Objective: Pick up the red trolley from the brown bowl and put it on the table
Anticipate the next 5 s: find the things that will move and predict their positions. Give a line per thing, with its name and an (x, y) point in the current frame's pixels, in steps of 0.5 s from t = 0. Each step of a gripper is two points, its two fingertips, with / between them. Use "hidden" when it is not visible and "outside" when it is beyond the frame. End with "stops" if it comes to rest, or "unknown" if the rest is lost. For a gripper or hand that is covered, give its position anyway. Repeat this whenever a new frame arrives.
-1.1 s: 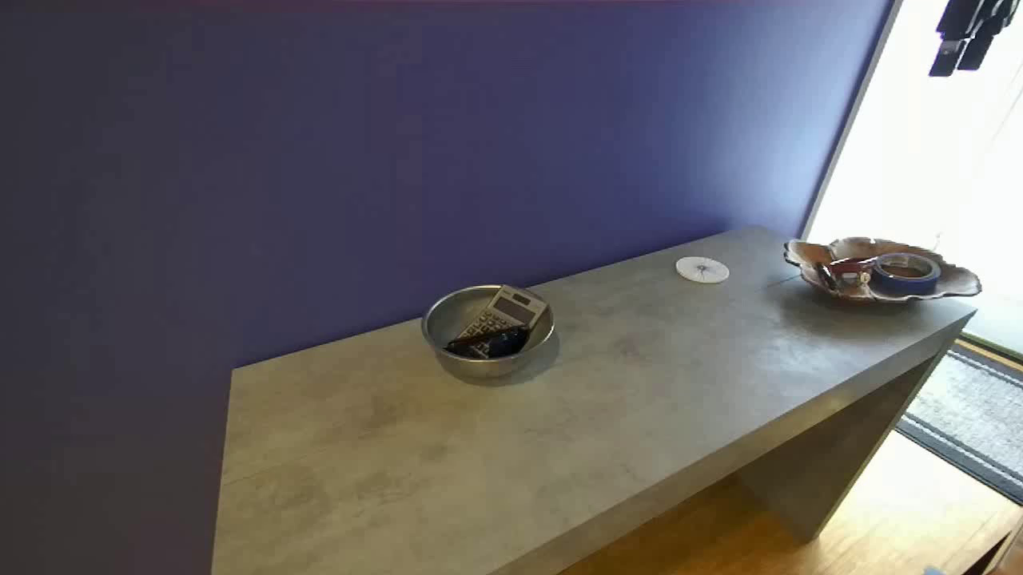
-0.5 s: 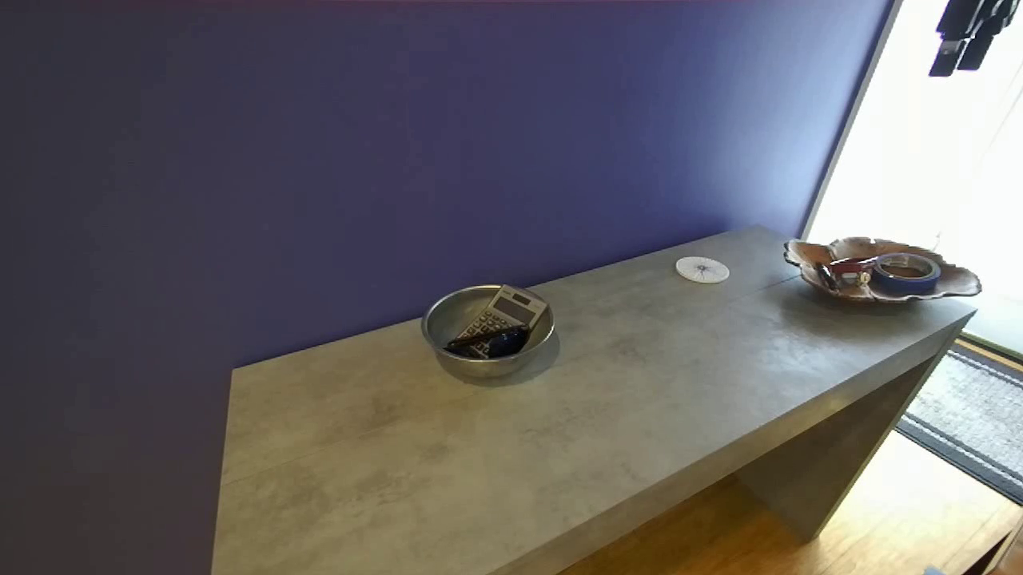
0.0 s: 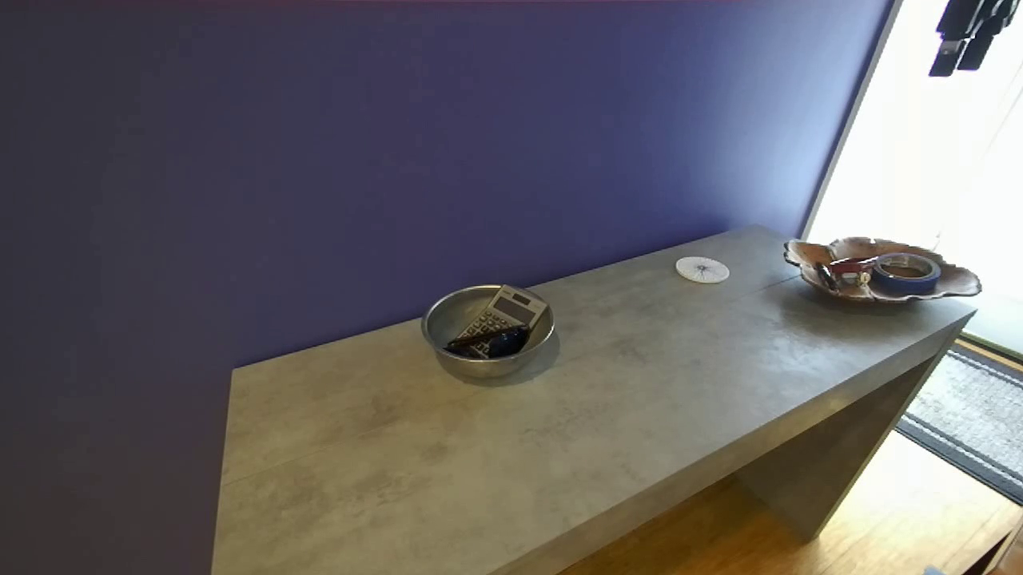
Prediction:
red toy trolley: (849, 272) (849, 272) (849, 272) (849, 272) (849, 272) (849, 272) (849, 272) (849, 271) (850, 264) (850, 256) (820, 225)
gripper: (966, 70)/(938, 77) (966, 70)/(938, 77) (965, 94)/(925, 102) (953, 184)/(898, 186) (940, 201)/(879, 200) (921, 252)/(859, 246) (922, 259)/(859, 253) (901, 259)/(849, 252) (876, 268)/(856, 265) (867, 263)/(864, 263) (836, 226)/(834, 226)

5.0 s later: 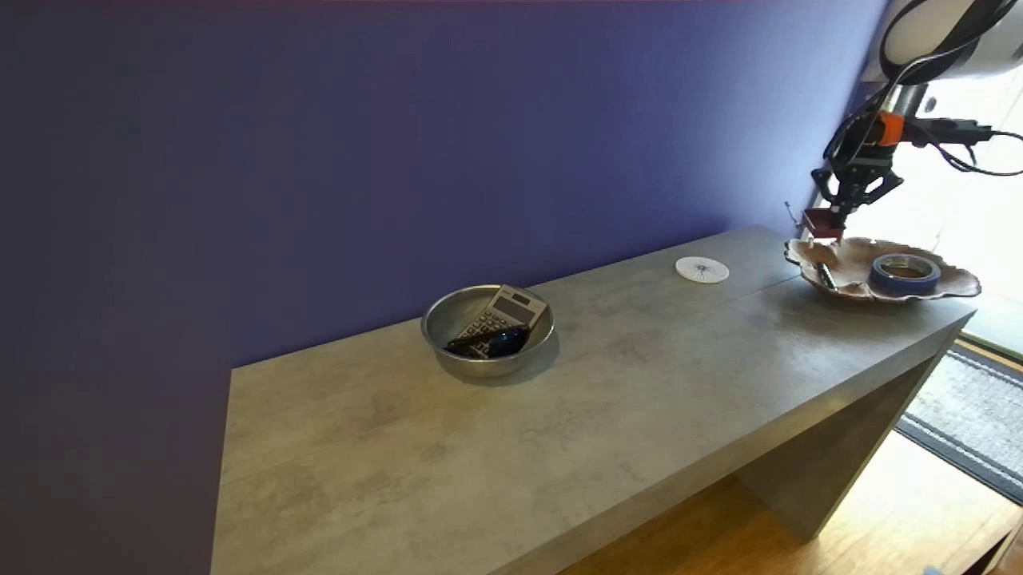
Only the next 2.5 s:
red toy trolley: (820, 225) (753, 249) (724, 251) (650, 288) (636, 312) (617, 313)
gripper: (836, 226)/(834, 226) (768, 247)/(765, 247) (739, 248)/(737, 248) (661, 287)/(659, 287) (645, 310)/(644, 311) (632, 309)/(624, 311)

